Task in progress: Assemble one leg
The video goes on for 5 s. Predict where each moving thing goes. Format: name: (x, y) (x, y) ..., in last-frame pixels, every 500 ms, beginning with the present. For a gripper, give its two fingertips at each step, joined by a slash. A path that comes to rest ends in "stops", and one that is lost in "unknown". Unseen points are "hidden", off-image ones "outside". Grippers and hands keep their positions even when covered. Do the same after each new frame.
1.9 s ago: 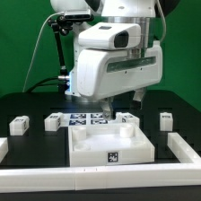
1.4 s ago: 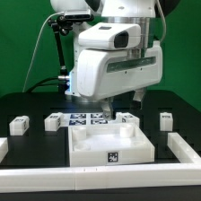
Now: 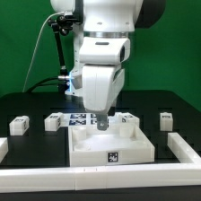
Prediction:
white square tabletop: (109, 143) (109, 143) (109, 143) (109, 143) (109, 143) (109, 143) (109, 143) (109, 143) (107, 144) (117, 145) (136, 148)
gripper: (104, 127)/(112, 116) (104, 129)/(108, 117) (109, 127)/(107, 114) (107, 127)/(105, 114) (95, 127)/(94, 114) (93, 129)/(91, 117) (100, 138)/(98, 125) (99, 134)/(99, 130) (99, 133)/(99, 131) (109, 133)/(109, 132) (124, 136)/(123, 135)

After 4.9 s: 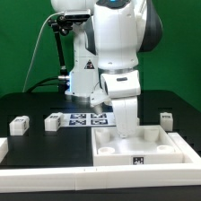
white square tabletop: (134, 147) (138, 150) stops
gripper: (123, 135)/(122, 134) (127, 139)/(127, 138) (128, 142)/(126, 136) (129, 146)/(125, 133) (130, 131)/(129, 120) (134, 124)/(139, 113) (133, 119)/(153, 112) (148, 114)/(173, 111) (149, 113)/(175, 111) (152, 111)/(178, 110) (152, 110)/(179, 108)

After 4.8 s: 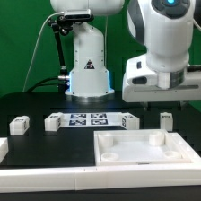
white table leg: (166, 121) (166, 121) (166, 121) (167, 121) (168, 122) (167, 106) (169, 105) (173, 105) (176, 103) (180, 102) (181, 106)
gripper: (151, 110)/(177, 109) (155, 114)/(180, 112) (155, 118)/(181, 118) (159, 118)/(177, 118) (162, 118)/(174, 118) (160, 104)/(171, 104) (162, 101)/(174, 100) (164, 102)/(177, 100) (168, 102)/(181, 99) (171, 101)/(184, 99) (171, 102)/(184, 100)

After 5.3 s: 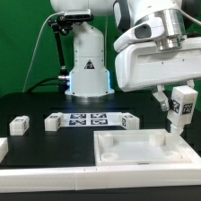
white table leg: (182, 109) (177, 115) (176, 124) (175, 132) (171, 137) stops
gripper: (171, 108)/(184, 105) (168, 114)/(181, 112) (166, 123)/(179, 121) (164, 131)/(177, 129) (162, 136)/(175, 134) (159, 139)/(173, 137) (151, 141)/(180, 135) (153, 131)/(183, 125) (161, 132)/(190, 124) (160, 134)/(188, 121) (163, 135)/(191, 123)

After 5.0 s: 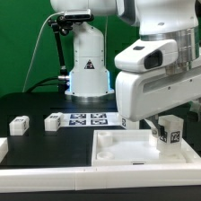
white square tabletop: (136, 150) (136, 150) (137, 151) (138, 151) (139, 151) (139, 152) stops
white table leg: (170, 138) (169, 138) (170, 138) (170, 138) (171, 138) (172, 139) (174, 140) (175, 140) (175, 140) (174, 141) (172, 141)
gripper: (163, 135)/(191, 123) (152, 139)/(181, 129) (160, 137)/(175, 132) (161, 137)/(175, 133) (162, 136)/(180, 135) (160, 136)/(175, 137) (153, 136)/(180, 137) (152, 139)/(190, 134) (157, 140)/(190, 133) (166, 138)/(181, 135) (164, 138)/(181, 136)

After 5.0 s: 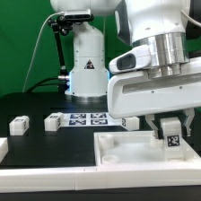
gripper: (164, 138)/(181, 136) (164, 137)/(179, 137) (166, 136)/(176, 138) (161, 136)/(184, 138) (160, 136)/(197, 135) (159, 140)/(196, 135) (162, 140)/(184, 136) (165, 139)/(181, 137) (162, 140)/(178, 139) (162, 137)/(173, 138) (163, 136)/(169, 139)

